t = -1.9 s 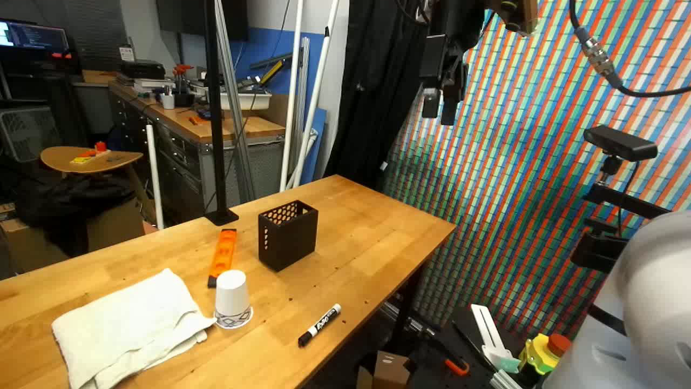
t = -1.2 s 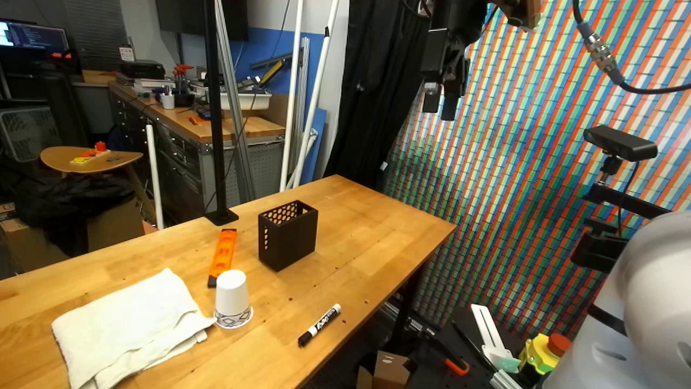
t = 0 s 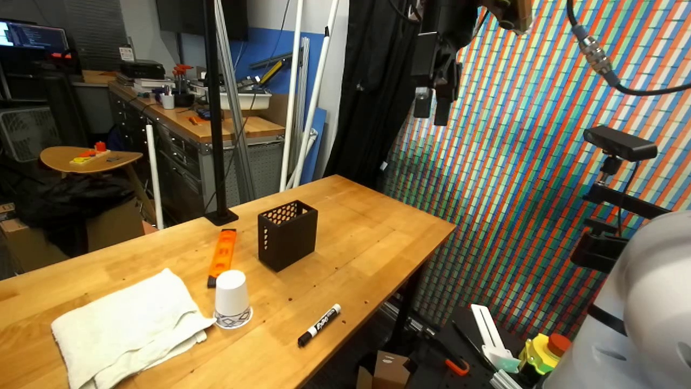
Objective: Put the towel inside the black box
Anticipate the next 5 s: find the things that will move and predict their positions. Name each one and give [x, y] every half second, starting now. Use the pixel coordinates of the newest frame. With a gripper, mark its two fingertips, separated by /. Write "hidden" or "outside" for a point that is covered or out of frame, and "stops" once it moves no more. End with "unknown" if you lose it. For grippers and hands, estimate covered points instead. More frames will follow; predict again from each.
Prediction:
white towel: [128, 328] [128, 328] [128, 328] [128, 328] [128, 328] [128, 328] [128, 328] [128, 330] [124, 335] [122, 343] [121, 335]
gripper: [441, 126]/[424, 119] [374, 129]/[344, 123] [287, 149]/[245, 158] [213, 170]/[172, 192] [163, 212]/[130, 247] [143, 240]/[119, 278] [134, 286]/[112, 326] [148, 316]/[129, 356] [140, 333]/[129, 357] [128, 339]/[125, 343] [128, 315]/[124, 319]

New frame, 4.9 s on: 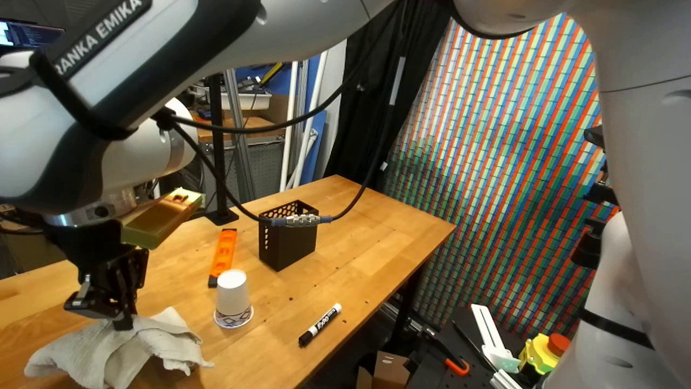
white towel: [119, 347] [139, 255] [205, 189] [257, 172] [275, 185] [281, 206] [282, 213] [281, 217] [280, 219] stops
black perforated box: [287, 234] [287, 234] [287, 234] [287, 234] [287, 234] [287, 234] [287, 238] [286, 242] [284, 246] stops
gripper: [130, 322]/[127, 326] [138, 232]/[134, 234] [223, 164]/[221, 165] [273, 150]/[271, 152] [284, 168]/[282, 169] [284, 195]/[282, 196] [293, 212]/[291, 214] [294, 230]/[292, 231] [281, 237]/[280, 238] [277, 224]/[271, 228] [278, 188]/[264, 197]

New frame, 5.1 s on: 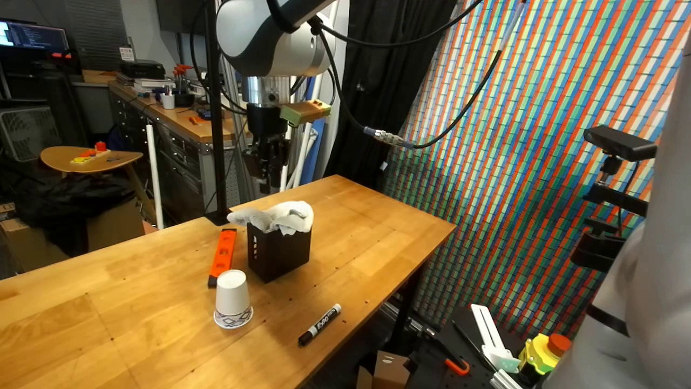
gripper: [277, 187]/[267, 193] [277, 192]/[277, 192] [269, 200]/[269, 200] [267, 223]/[267, 223] [277, 236]/[277, 236] [283, 249]/[283, 249] [282, 244]/[282, 244] [290, 206]/[290, 206] [313, 212]/[312, 212] [310, 224]/[309, 225] [300, 231]/[299, 231]

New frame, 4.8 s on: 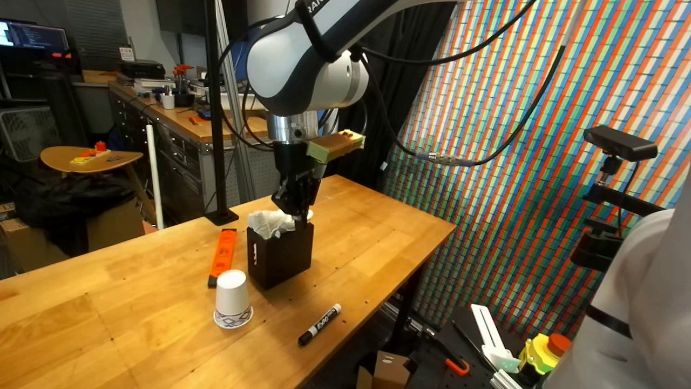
black perforated box: [280, 251] [280, 251] [280, 251] [280, 251] [280, 251] [280, 251] [280, 251] [280, 253] [281, 260] [278, 265] [278, 266]
gripper: [302, 229]/[302, 229] [295, 233]/[295, 233] [286, 232]/[285, 232] [282, 229]/[282, 229] [280, 225]/[280, 225] [282, 232]/[282, 232] [284, 233]/[283, 233] [282, 242]/[282, 242] [280, 258]/[280, 258] [273, 261]/[273, 261] [271, 224]/[270, 224]

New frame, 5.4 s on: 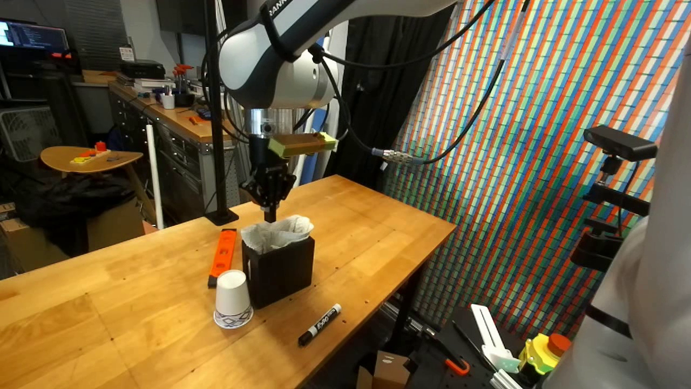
gripper: [272, 221]/[271, 221] [274, 225]/[274, 225] [284, 244]/[283, 244] [283, 249]/[283, 249] [279, 261]/[279, 261] [278, 271]/[278, 271] [274, 267]/[274, 267] [279, 223]/[279, 223] [296, 206]/[293, 208] [297, 206]/[283, 216] [301, 211]/[282, 225]

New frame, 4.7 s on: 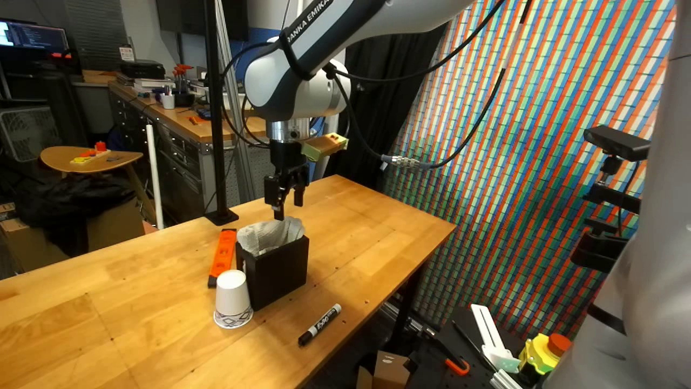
white towel: [271, 242] [271, 242] [271, 242] [266, 244] [258, 246] [252, 247] [250, 248] [246, 257] [244, 263] [245, 266] [248, 272]
black perforated box: [272, 267] [272, 267] [272, 267] [268, 270] [261, 275] [256, 277] [254, 277] [251, 281] [249, 284] [250, 287] [254, 287]
white paper cup: [232, 299] [232, 299] [232, 299] [229, 302] [219, 308] [213, 312] [212, 313] [208, 317] [201, 321] [197, 325] [197, 325]
gripper: [298, 207]/[281, 219] [301, 215]/[284, 227] [294, 222]/[288, 226] [285, 224]/[284, 225] [275, 229]/[274, 230] [269, 220]/[268, 222] [269, 221]/[268, 223] [262, 242]/[261, 243] [247, 256]/[245, 257] [263, 256]/[262, 258] [259, 266]/[257, 267]

